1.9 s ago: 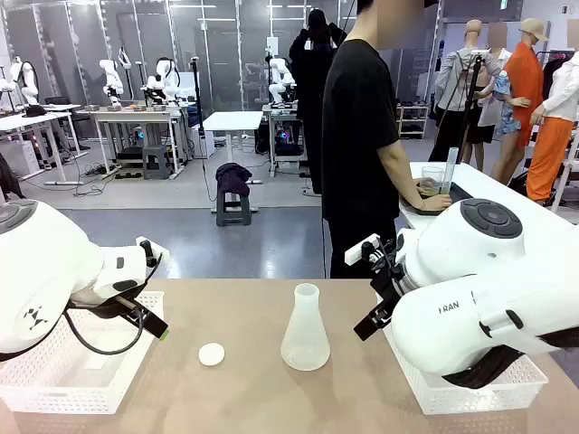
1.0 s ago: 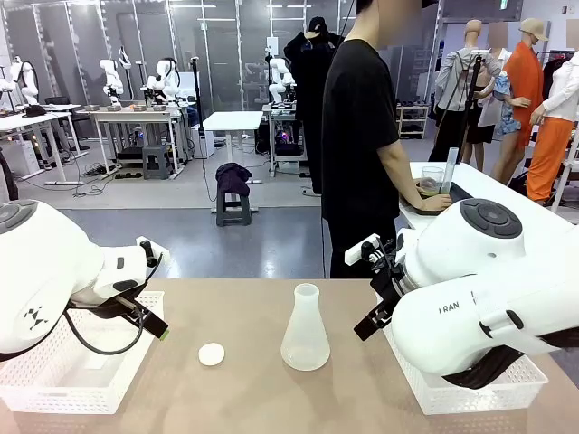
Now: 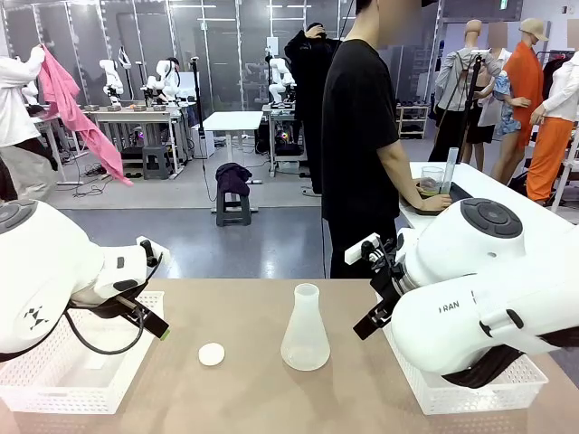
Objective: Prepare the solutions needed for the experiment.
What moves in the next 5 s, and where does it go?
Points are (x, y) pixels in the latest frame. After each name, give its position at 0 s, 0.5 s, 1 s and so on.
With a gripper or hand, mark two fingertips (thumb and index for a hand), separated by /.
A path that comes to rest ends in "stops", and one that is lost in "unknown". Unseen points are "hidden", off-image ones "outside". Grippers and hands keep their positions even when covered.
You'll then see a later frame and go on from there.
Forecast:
graduated cylinder: (449, 175) (449, 175) (449, 175) (449, 175) (449, 175) (436, 166) (361, 171) (298, 174) (269, 181) (253, 195) (239, 210)
clear measuring beaker with handle: (432, 181) (432, 181) (432, 181) (432, 181) (432, 181) (430, 170) (389, 173) (345, 175) (322, 185) (315, 200) (305, 213)
hand on the left: (444, 194)/(451, 201) (444, 194)/(451, 201) (444, 194)/(451, 201) (444, 194)/(451, 201) (447, 192)/(453, 199) (434, 179)/(441, 186) (361, 181)/(366, 192) (302, 183)/(303, 195) (277, 190)/(274, 204) (262, 203)/(256, 219) (248, 217)/(240, 233)
hand on the right: (422, 180)/(434, 186) (422, 180)/(434, 186) (422, 180)/(434, 186) (422, 180)/(434, 186) (421, 181)/(433, 186) (418, 168)/(431, 172) (376, 166)/(395, 174) (336, 167)/(353, 184) (319, 180)/(330, 204) (312, 195)/(325, 221) (302, 208)/(317, 234)
robot's left gripper: (164, 336)/(135, 316) (167, 313)/(136, 300) (165, 284)/(143, 297) (148, 255)/(141, 289) (132, 264)/(129, 301) stops
robot's right gripper: (392, 311)/(361, 334) (378, 293)/(342, 304) (373, 269)/(341, 255) (369, 268)/(351, 237) (391, 274)/(377, 240) (395, 280)/(379, 245) (406, 283)/(385, 262) (443, 267)/(429, 275) (441, 268)/(436, 283) (442, 268)/(437, 283) (434, 287)/(446, 307)

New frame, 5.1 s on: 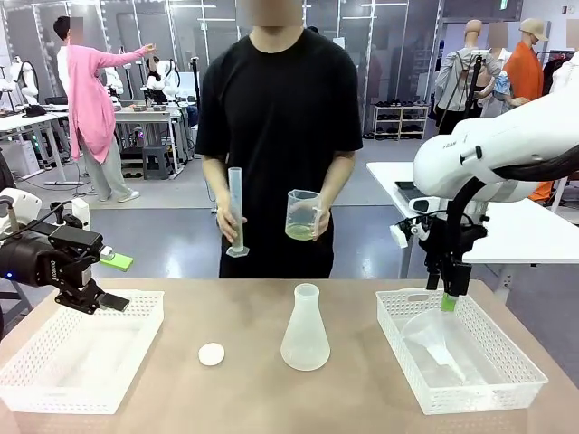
translucent plastic funnel: (432, 339) (432, 339) (432, 339) (432, 337) (432, 335) (430, 304) (424, 246) (409, 231) (397, 231) (342, 229) (302, 232)
graduated cylinder: (236, 212) (214, 225) (213, 231) (211, 232) (210, 232) (228, 234) (241, 235) (236, 234) (235, 237) stops
clear measuring beaker with handle: (303, 215) (289, 223) (289, 222) (289, 222) (288, 222) (303, 229) (314, 234) (307, 235) stops
hand on the left: (245, 220)/(237, 236) (225, 231)/(219, 242) (223, 237)/(218, 249) (222, 237)/(217, 249) (222, 238)/(215, 250) (239, 238)/(233, 250) (252, 240)/(246, 250) (247, 239)/(241, 247) (247, 241)/(240, 249) stops
hand on the right: (300, 211)/(316, 237) (285, 217)/(303, 242) (286, 215)/(306, 238) (285, 215)/(305, 238) (284, 215)/(305, 239) (299, 222)/(322, 247) (308, 226)/(332, 255) stops
robot's right gripper: (432, 292)/(446, 311) (429, 311)/(446, 329) (427, 327)/(441, 339) (429, 334)/(434, 338) (432, 331)/(434, 332) (429, 301)/(430, 302) (427, 242)/(428, 244) (422, 231)/(423, 233) (420, 232)/(420, 234) (349, 235)/(350, 237) (310, 238)/(312, 241)

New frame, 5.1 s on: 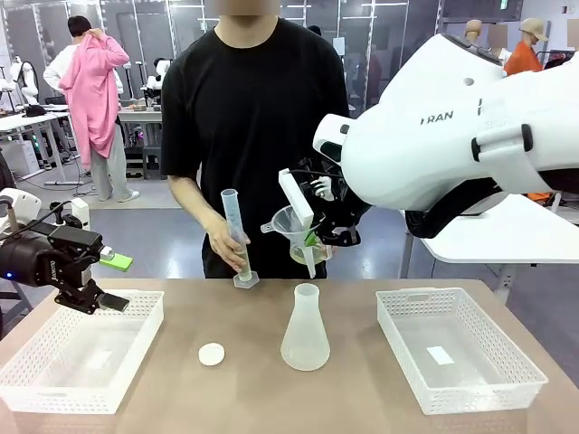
translucent plastic funnel: (296, 233) (295, 237) (298, 246) (297, 254) (295, 265) (298, 275) (302, 281) stops
clear measuring beaker with handle: (309, 236) (311, 235) (312, 235) (312, 235) (313, 235) (314, 235) (316, 235) (317, 235) (320, 234) (329, 233) (338, 233)
hand on the right: (304, 224)/(329, 251) (305, 223)/(331, 250) (306, 223)/(332, 250) (307, 223)/(332, 250) (307, 223)/(333, 249) (308, 222)/(334, 248) (308, 221)/(335, 247) (308, 220)/(337, 245) (309, 219)/(341, 241) (317, 219)/(349, 235) (325, 220)/(357, 229)
robot's right gripper: (305, 239)/(307, 242) (308, 244)/(309, 247) (309, 252)/(311, 255) (306, 260)/(308, 263) (304, 275)/(305, 277) (304, 272)/(310, 285) (303, 267)/(314, 290) (312, 264)/(325, 289) (336, 253)/(349, 278) (330, 257)/(343, 282) (330, 256)/(343, 282)

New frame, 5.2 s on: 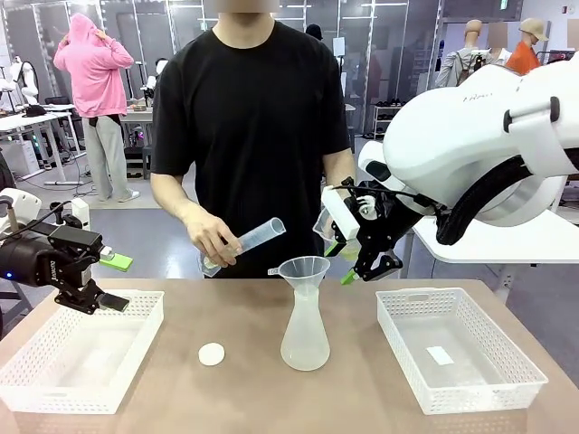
graduated cylinder: (241, 247) (241, 242) (240, 241) (239, 241) (239, 241) (240, 238) (241, 235) (243, 235) (247, 235) (237, 235) (226, 238)
clear measuring beaker with handle: (342, 232) (346, 231) (347, 234) (346, 237) (345, 236) (343, 235) (339, 235) (337, 235) (339, 231) (330, 229) (323, 222)
hand on the left: (237, 240)/(240, 251) (237, 233)/(242, 250) (236, 231)/(241, 251) (235, 231)/(241, 251) (236, 230)/(241, 250) (238, 227)/(242, 247) (240, 224)/(243, 244) (241, 224)/(244, 244) (244, 228)/(248, 243) (237, 232)/(242, 250) (228, 235)/(232, 254)
hand on the right: (328, 220)/(360, 226) (329, 235)/(354, 218) (329, 244)/(350, 218) (329, 248)/(347, 220) (328, 249)/(342, 220) (326, 247)/(336, 218) (324, 244)/(325, 217) (323, 244)/(321, 218) (319, 235)/(348, 223) (306, 224)/(351, 234) (301, 216)/(343, 230)
robot's right gripper: (332, 254)/(345, 280) (401, 230)/(405, 252) (419, 230)/(414, 230) (421, 268)/(414, 254) (407, 280)/(403, 259) (407, 280)/(403, 260) (411, 277)/(408, 254) (415, 272)/(416, 244) stops

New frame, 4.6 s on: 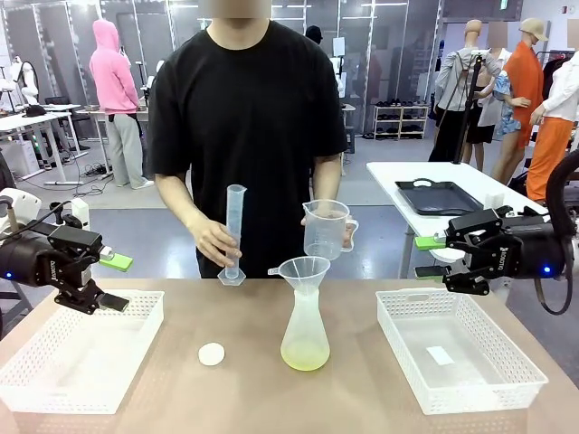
graduated cylinder: (233, 235) (224, 239) (231, 241) (288, 226) (360, 252) (398, 277) (408, 285) stops
clear measuring beaker with handle: (327, 230) (322, 221) (324, 220) (385, 231) (433, 266) (448, 294) (447, 308) stops
hand on the left: (233, 232)/(240, 252) (227, 236)/(230, 255) (232, 239)/(237, 256) (290, 224)/(295, 238) (360, 235)/(366, 250) (395, 258)/(403, 275) (403, 278)/(412, 296) (275, 274)/(273, 287) (212, 273)/(205, 286) (204, 274)/(197, 287) (210, 277)/(203, 288)
hand on the right: (303, 222)/(346, 237) (300, 214)/(342, 228) (302, 211)/(343, 226) (361, 222)/(400, 230) (408, 253)/(452, 255) (422, 277)/(472, 276) (419, 288)/(472, 287) (359, 270)/(378, 276) (330, 263)/(334, 274) (326, 263)/(330, 275) (333, 267)/(337, 278)
robot's right gripper: (416, 272)/(416, 244) (414, 273)/(414, 246) (402, 257)/(394, 233) (372, 227)/(358, 207) (351, 223)/(332, 208) (352, 225)/(332, 211) (357, 246)/(334, 236) (344, 259)/(322, 251) (334, 269)/(312, 262) (334, 276)/(314, 271) (326, 276)/(323, 275)

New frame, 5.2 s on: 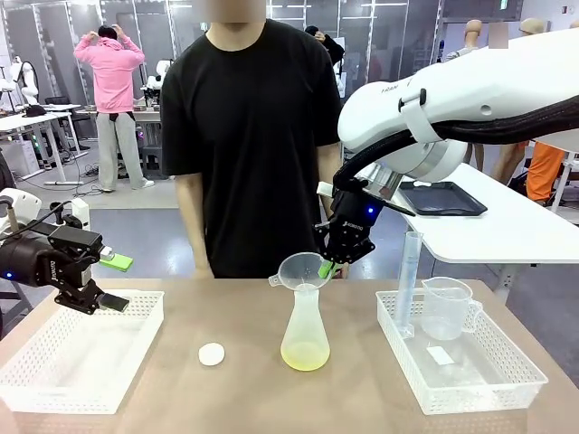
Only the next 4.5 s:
translucent plastic funnel: (303, 279) (302, 277) (300, 269) (298, 253) (297, 234) (341, 218) (423, 229) (444, 241) (450, 267) (456, 309)
translucent conical flask: (306, 332) (306, 332) (306, 332) (306, 332) (306, 332) (306, 332) (306, 332) (306, 332) (289, 313) (278, 302)
hand on the left: (214, 278)/(207, 289) (218, 278)/(212, 289) (222, 275)/(216, 287) (229, 270)/(223, 282) (237, 265)/(231, 278) (241, 262)/(236, 275) (274, 280)/(269, 300) (298, 284)/(310, 314) (279, 265)/(289, 292) (267, 252)/(280, 278)
hand on the right: (338, 269)/(343, 279) (340, 270)/(346, 279) (337, 271)/(345, 279) (337, 273)/(346, 280) (339, 274)/(348, 280) (342, 274)/(350, 281) (344, 273)/(351, 282) (347, 271)/(353, 280) (351, 273)/(358, 281) (340, 258)/(345, 266)
robot's right gripper: (325, 276)/(323, 276) (324, 275)/(323, 275) (320, 265)/(319, 265) (322, 248)/(321, 247) (320, 225)/(318, 224) (370, 217)/(368, 216) (461, 236)/(459, 235) (471, 248)/(469, 247) (477, 265)/(476, 264) (482, 311)/(480, 310)

